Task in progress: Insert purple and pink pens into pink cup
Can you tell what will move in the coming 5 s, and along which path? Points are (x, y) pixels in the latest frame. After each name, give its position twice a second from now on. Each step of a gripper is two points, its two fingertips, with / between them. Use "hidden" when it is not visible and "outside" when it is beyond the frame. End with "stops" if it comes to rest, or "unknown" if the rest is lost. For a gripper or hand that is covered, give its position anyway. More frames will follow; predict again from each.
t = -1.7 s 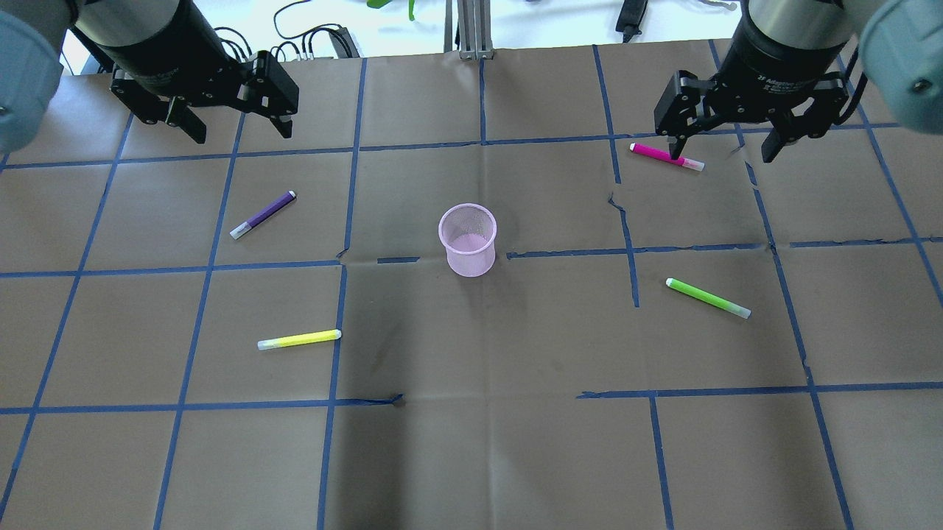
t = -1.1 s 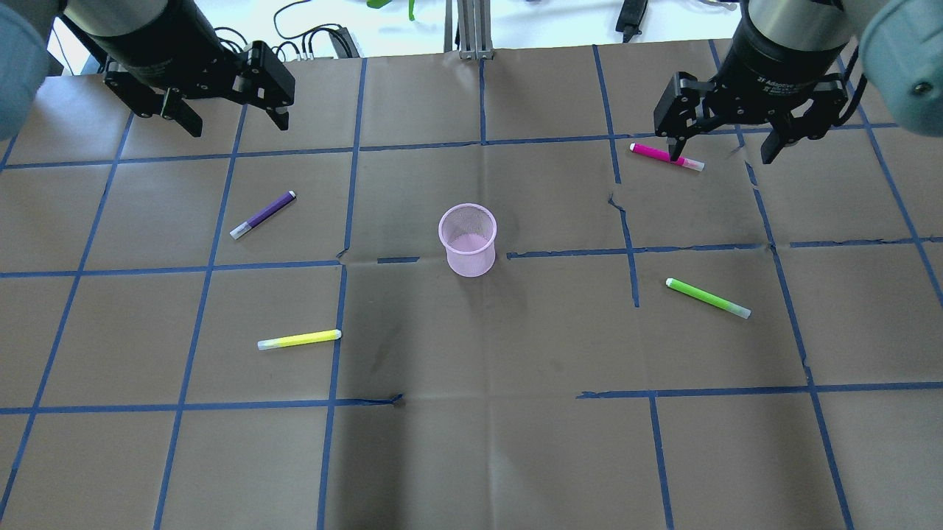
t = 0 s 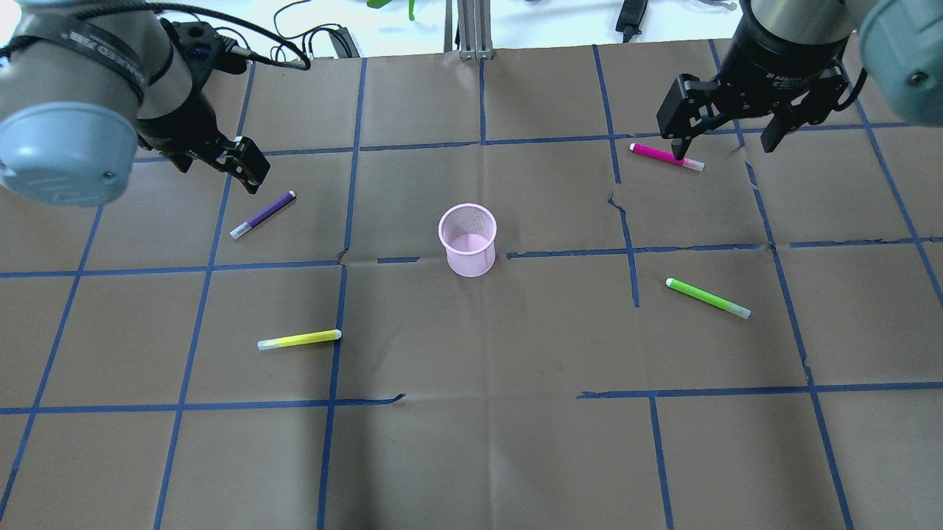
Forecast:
purple pen: (262, 215) (262, 215) (262, 215) (262, 215) (262, 215) (263, 215) (264, 215) (268, 212) (290, 187) (318, 168) (390, 154)
robot's left gripper: (194, 169)/(255, 188) (225, 189)/(275, 211) (243, 181)/(284, 206) (249, 176)/(282, 202) (255, 193)/(284, 219) (263, 195)/(287, 222) (269, 203)/(284, 219) (277, 203)/(282, 208) (285, 180)/(289, 186) (341, 148)/(346, 155) (403, 135)/(409, 142)
robot's right gripper: (679, 153)/(759, 146) (718, 146)/(773, 111) (732, 99)/(766, 55) (717, 73)/(738, 31) (701, 113)/(715, 74) (691, 150)/(702, 114) (683, 162)/(693, 127) (665, 169)/(675, 133) (648, 162)/(658, 125) stops

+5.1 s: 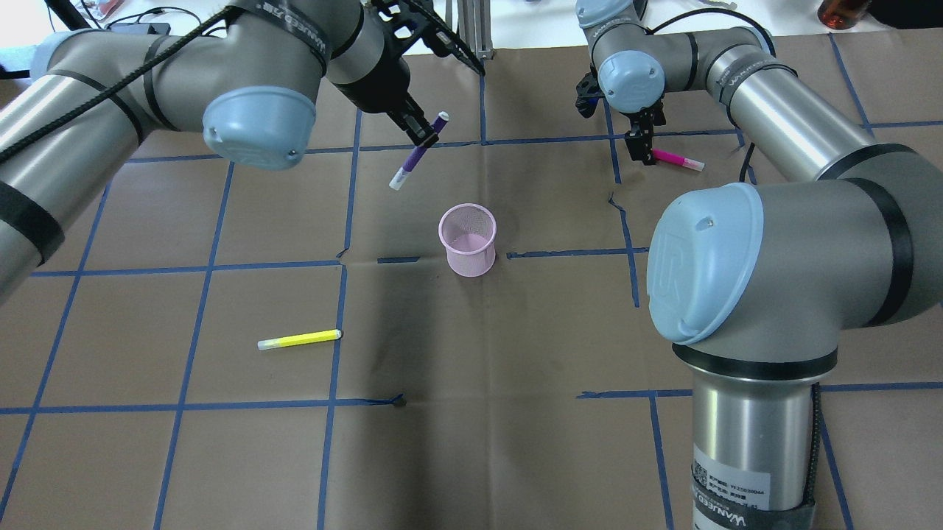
purple pen: (418, 150) (458, 167) (477, 185) (478, 205) (474, 218) (474, 227) stops
pink pen: (666, 156) (666, 156) (668, 153) (670, 148) (676, 137) (678, 100) (692, 72) (694, 79) (668, 112) (627, 156) (586, 199)
robot's left gripper: (425, 135)/(430, 142) (468, 151)/(474, 158) (487, 173)/(493, 180) (486, 190)/(491, 198) (482, 201)/(487, 208) (472, 190)/(491, 214) (428, 185)/(467, 218) (355, 185)/(400, 211) (313, 177)/(361, 204) (258, 165)/(320, 186) (219, 157)/(294, 160)
robot's right gripper: (651, 163)/(661, 127) (648, 164)/(657, 131) (657, 155)/(661, 140) (659, 148)/(661, 142) (664, 138)/(665, 131) (670, 98)/(672, 91) (679, 73)/(679, 65) (685, 76)/(683, 68) (672, 157)/(671, 146) (668, 231)/(667, 219) (560, 207)/(562, 195)

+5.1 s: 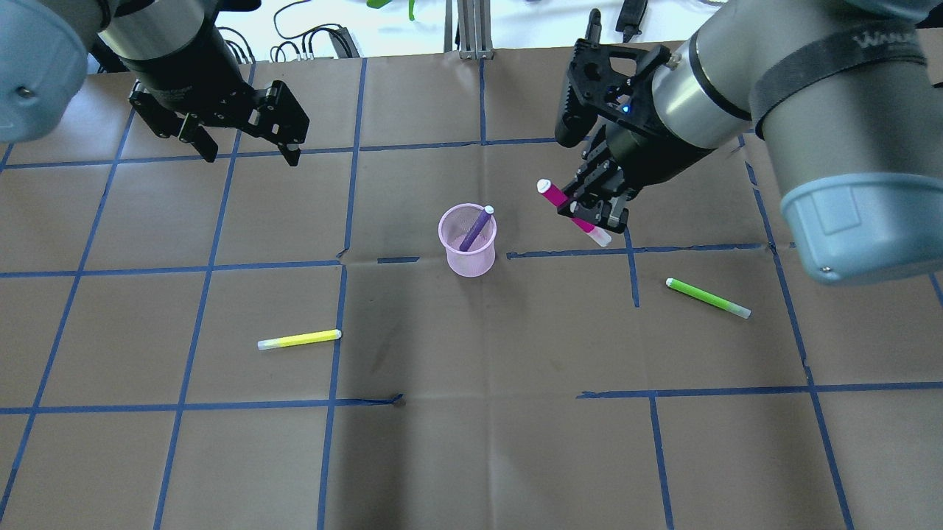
pink pen: (575, 212) (477, 178) (453, 183) (452, 206) (457, 234) stops
robot's right gripper: (534, 193)/(536, 182) (452, 167)/(456, 157) (442, 177)/(446, 168) (448, 206)/(452, 197) (449, 221)/(456, 206) (427, 197)/(453, 151) (472, 179)/(515, 145) (584, 184)/(645, 165) (671, 178)/(751, 179) (675, 165)/(761, 174) (674, 166)/(759, 175)

